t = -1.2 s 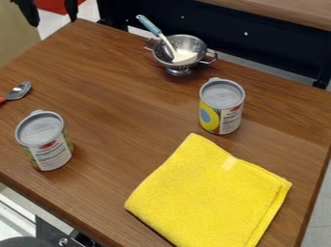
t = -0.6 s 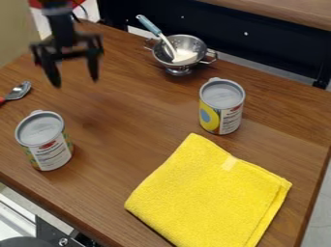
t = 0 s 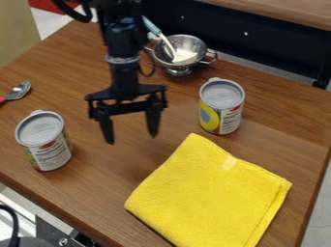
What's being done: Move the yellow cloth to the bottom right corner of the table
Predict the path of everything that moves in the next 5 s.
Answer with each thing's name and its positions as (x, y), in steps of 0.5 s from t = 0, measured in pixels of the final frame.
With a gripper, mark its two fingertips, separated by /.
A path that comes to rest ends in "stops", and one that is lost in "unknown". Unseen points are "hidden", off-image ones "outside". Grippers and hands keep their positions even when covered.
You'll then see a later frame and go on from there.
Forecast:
yellow cloth: (209, 197) (209, 197) (209, 197) (209, 197) (209, 197) (209, 197) (202, 192) (186, 176) (171, 155) (156, 135) (145, 121)
black robot gripper: (111, 144)/(154, 137) (150, 152)/(185, 142) (185, 157)/(202, 152) (198, 166)/(208, 164) (197, 188)/(206, 186) (190, 194)/(198, 193) (177, 184)/(184, 183) (163, 165)/(170, 164) (152, 145)/(159, 144) (141, 125)/(148, 125) (132, 110)/(139, 110)

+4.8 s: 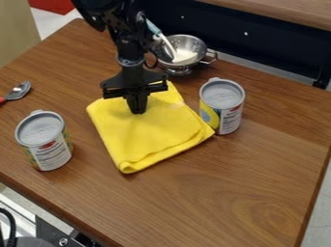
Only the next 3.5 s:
yellow cloth: (147, 123) (141, 116) (134, 110) (127, 103) stops
black robot gripper: (135, 113)/(142, 113) (128, 105)/(134, 105) (120, 97)/(127, 96) (113, 89)/(119, 88) (112, 89)/(119, 88) (113, 88)/(120, 87) (113, 84)/(119, 82) (109, 73)/(116, 72)

